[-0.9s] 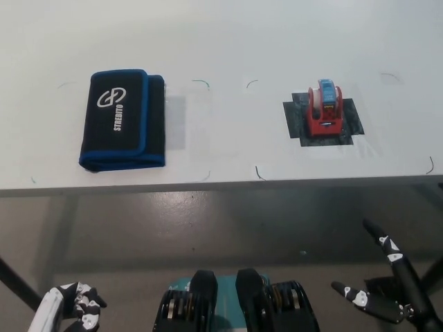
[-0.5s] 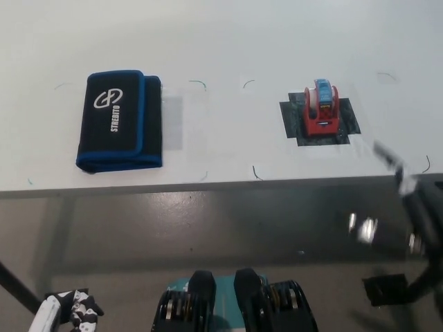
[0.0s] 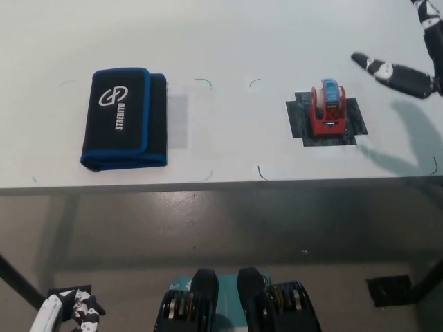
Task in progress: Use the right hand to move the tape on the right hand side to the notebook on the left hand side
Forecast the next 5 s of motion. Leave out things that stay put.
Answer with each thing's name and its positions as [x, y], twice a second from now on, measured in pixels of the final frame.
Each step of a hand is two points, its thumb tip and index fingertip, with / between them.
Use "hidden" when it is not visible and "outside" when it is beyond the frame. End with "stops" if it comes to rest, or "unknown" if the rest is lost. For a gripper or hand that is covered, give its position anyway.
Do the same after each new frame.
red tape dispenser: [328, 109] [327, 108] [327, 108] [327, 108] [326, 108] [325, 108] [325, 108] [305, 104] [272, 107] [261, 110] [225, 115]
left robot hand: [96, 331]/[105, 313] [100, 331]/[109, 316] [101, 331]/[109, 315] [103, 331]/[111, 312] [104, 331]/[112, 312] [108, 331]/[116, 315] [109, 331]/[117, 315] [109, 331]/[118, 315] [109, 329]/[118, 312] [110, 326]/[118, 307] [111, 322]/[120, 304]
right robot hand: [352, 56]/[401, 0] [372, 53]/[411, 14] [365, 57]/[408, 21] [354, 106]/[397, 68] [349, 132]/[387, 91] [344, 138]/[379, 95] [321, 140]/[353, 95] [281, 129]/[310, 81] [238, 124]/[267, 75] [226, 126]/[254, 77] [185, 132]/[210, 79]

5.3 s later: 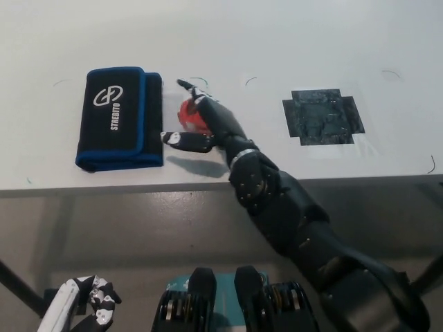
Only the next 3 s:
red tape dispenser: [199, 119] [203, 141] stops
right robot hand: [155, 136]/[177, 81] [157, 142]/[176, 85] [183, 109]/[208, 51] [240, 106]/[269, 34] [317, 213]/[352, 134] [353, 286]/[385, 213] [354, 299]/[383, 233]

